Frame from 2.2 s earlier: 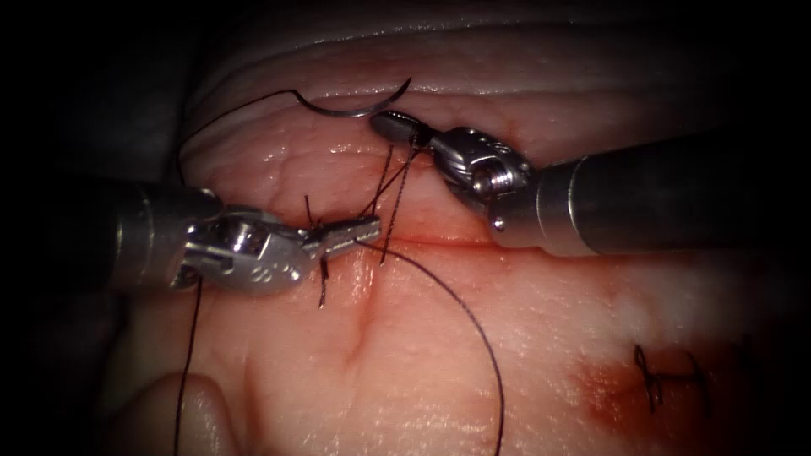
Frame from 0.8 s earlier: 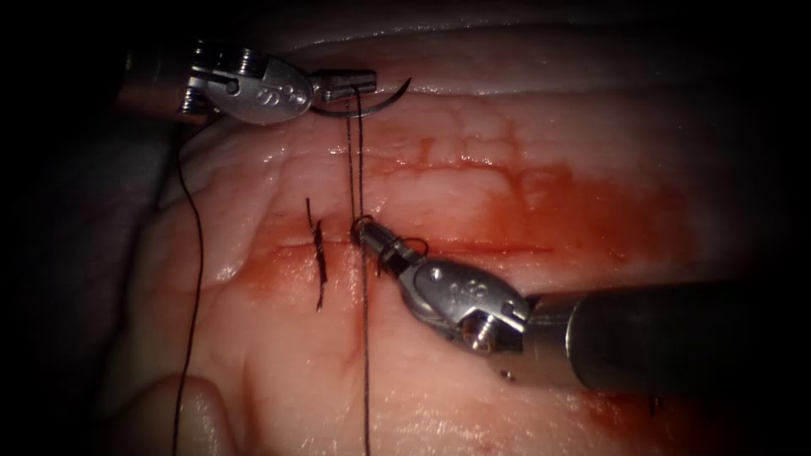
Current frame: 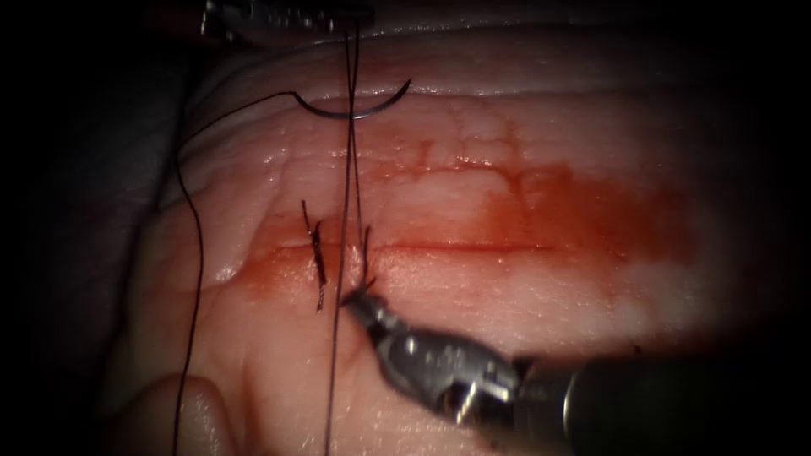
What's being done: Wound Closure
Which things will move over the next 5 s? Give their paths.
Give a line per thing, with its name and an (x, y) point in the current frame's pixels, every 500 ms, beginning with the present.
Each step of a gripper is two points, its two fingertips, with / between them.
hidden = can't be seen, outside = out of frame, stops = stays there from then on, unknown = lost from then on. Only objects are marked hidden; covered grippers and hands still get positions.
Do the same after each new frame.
black suture thread: (345, 228) (328, 222) (319, 218) (309, 215) (306, 215) (319, 215) (350, 214) (314, 235) (284, 246) (289, 249) (302, 251)
left gripper: (371, 10)/(371, 22) outside outside outside outside outside outside (317, 117)/(314, 134) (321, 202)/(318, 219) (330, 248)/(327, 265) (340, 280)/(337, 296)
right gripper: (346, 303)/(356, 294) (339, 312)/(349, 303) (346, 296)/(357, 288) (352, 292)/(364, 283) (349, 311)/(361, 302) (349, 334)/(370, 309) (360, 352)/(404, 295) (409, 297)/(447, 235) (342, 226)/(351, 206) (271, 194)/(273, 185) (207, 174)/(208, 163)

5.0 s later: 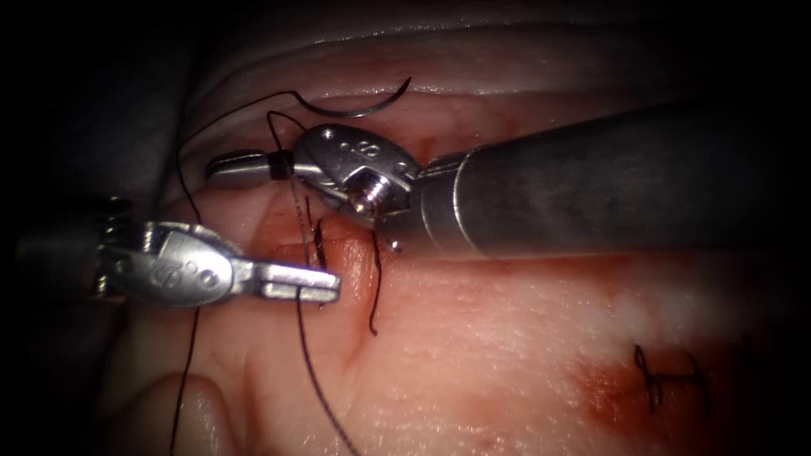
black suture thread: (302, 251) (306, 252) (310, 253) (310, 260) (310, 265) (310, 266) (310, 270) (309, 274) (304, 266) stops
left gripper: (340, 280)/(337, 296) (329, 239)/(328, 254) (319, 198)/(318, 212) (319, 209)/(317, 224) (315, 216)/(313, 230) (316, 223)/(315, 237) (310, 272)/(309, 286) (302, 332)/(299, 346) outside outside outside
right gripper: (207, 174)/(208, 163) (278, 228)/(274, 218) (348, 282)/(340, 274) (364, 325)/(338, 299) (374, 355)/(332, 315) (374, 351)/(345, 324) (370, 313)/(355, 297) (366, 259)/(357, 250) (371, 227)/(362, 215) (366, 221)/(358, 210) (354, 210)/(347, 199)

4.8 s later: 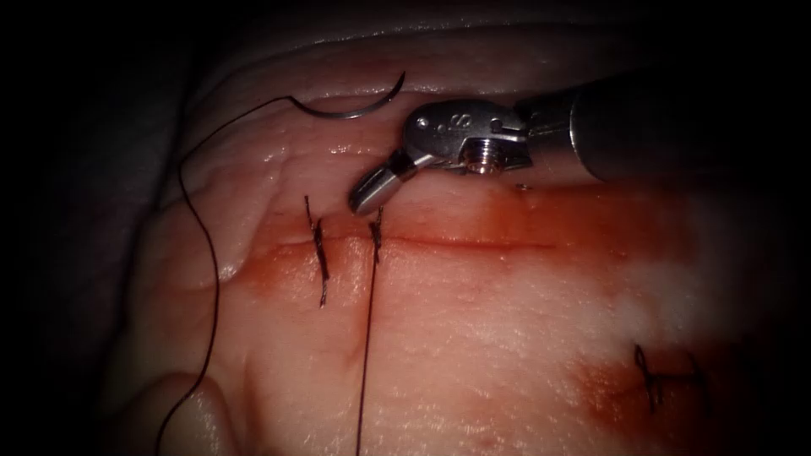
black suture thread: (304, 263) (304, 263) (304, 263) (310, 260) (337, 265) (340, 266) (338, 266) (336, 266) (341, 270) (345, 271) (350, 267)
left gripper: outside outside outside outside (405, 133)/(403, 155) (393, 161)/(390, 180) (377, 196)/(374, 212) (361, 231)/(359, 243) (372, 258)/(370, 272) (379, 273)/(377, 288) (386, 260)/(384, 274)
right gripper: (357, 213)/(350, 203) (350, 205)/(343, 194) (345, 199)/(340, 187) (418, 203)/(397, 138) (326, 229)/(323, 209) (320, 215)/(321, 204) (335, 190)/(336, 180) (350, 166)/(352, 156) (337, 179)/(363, 147) (329, 183)/(370, 139) (331, 175)/(373, 134)

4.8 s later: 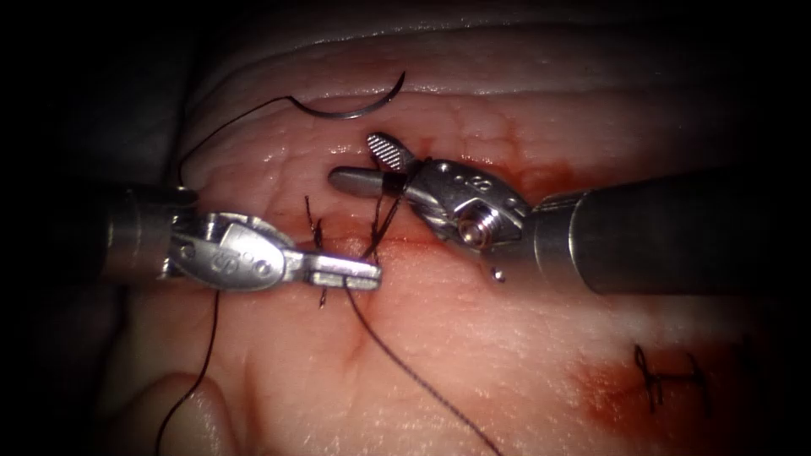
black suture thread: (346, 270) (355, 263) (353, 265) (348, 262) (335, 250) (340, 232) (347, 223) (345, 222) (339, 222) (339, 222) (351, 226)
left gripper: (380, 270)/(378, 284) (395, 244)/(393, 258) (392, 248)/(389, 262) (382, 240)/(379, 255) (341, 170)/(339, 184) (347, 92)/(347, 104) (357, 22)/(357, 33) outside outside outside outside
right gripper: (329, 177)/(371, 136) (335, 172)/(376, 132) (345, 171)/(365, 149) (348, 168)/(354, 158) (358, 174)/(365, 164) (361, 219)/(368, 209) (360, 259)/(366, 247) (361, 280)/(368, 268) (362, 289)/(369, 278) (358, 298)/(373, 275) (362, 308)/(389, 267)

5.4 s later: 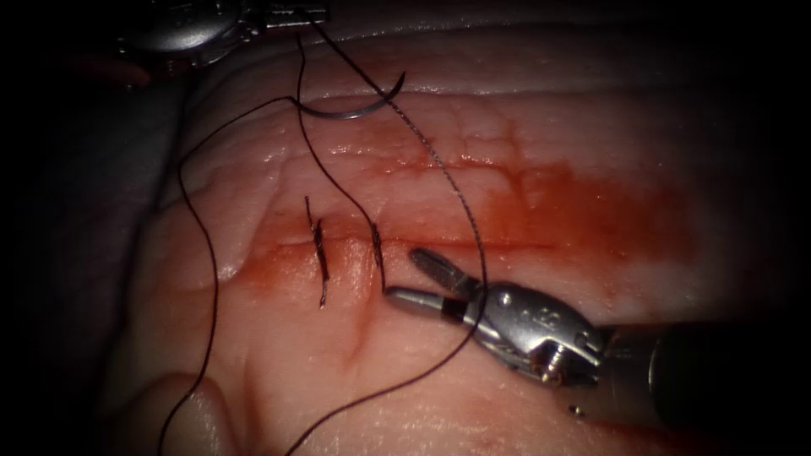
black suture thread: (355, 234) (355, 247) (348, 253) (336, 260) (337, 260) (333, 261) (329, 263) (331, 266) (337, 268) (368, 270) (409, 272)
left gripper: (328, 6)/(328, 18) (342, 42)/(342, 58) (345, 60)/(345, 80) (355, 80)/(355, 101) (369, 75)/(369, 98) (369, 85)/(369, 108) (371, 95)/(371, 119) (381, 112)/(380, 136) (390, 133)/(389, 158) (487, 87)/(487, 109) (619, 58)/(619, 72)
right gripper: (385, 295)/(411, 253) (373, 269)/(403, 218) (352, 257)/(387, 200) (327, 248)/(364, 194) (317, 258)/(352, 201) (309, 249)/(345, 190) (302, 240)/(337, 180) (301, 227)/(330, 179) (334, 201)/(352, 175) (506, 206)/(543, 149) (660, 194)/(692, 145)

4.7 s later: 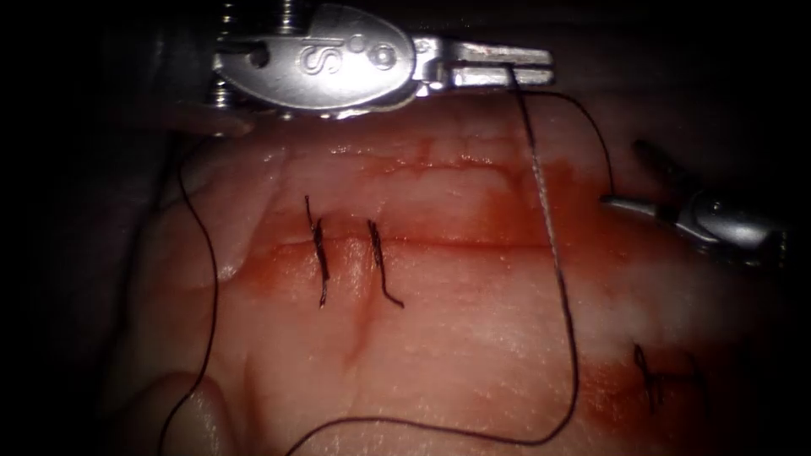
black suture thread: (387, 272) (424, 272) (424, 286) (428, 288) (434, 282) stops
left gripper: (553, 57)/(553, 77) (663, 58)/(663, 68) (688, 123)/(687, 133) (647, 151)/(645, 186) (563, 152)/(558, 233) (466, 201)/(460, 289) (413, 259)/(405, 319) (410, 281)/(406, 310) (397, 280)/(396, 290) (373, 239)/(371, 250) (367, 237)/(366, 248)
right gripper: (602, 199)/(636, 144) (698, 191)/(729, 146) (729, 170)/(760, 132) (714, 162)/(752, 123) (669, 163)/(718, 117) (615, 172)/(667, 116) (585, 183)/(633, 120) (581, 185)/(630, 123) (547, 207)/(590, 143) (437, 260)/(465, 189) (373, 291)/(392, 219)

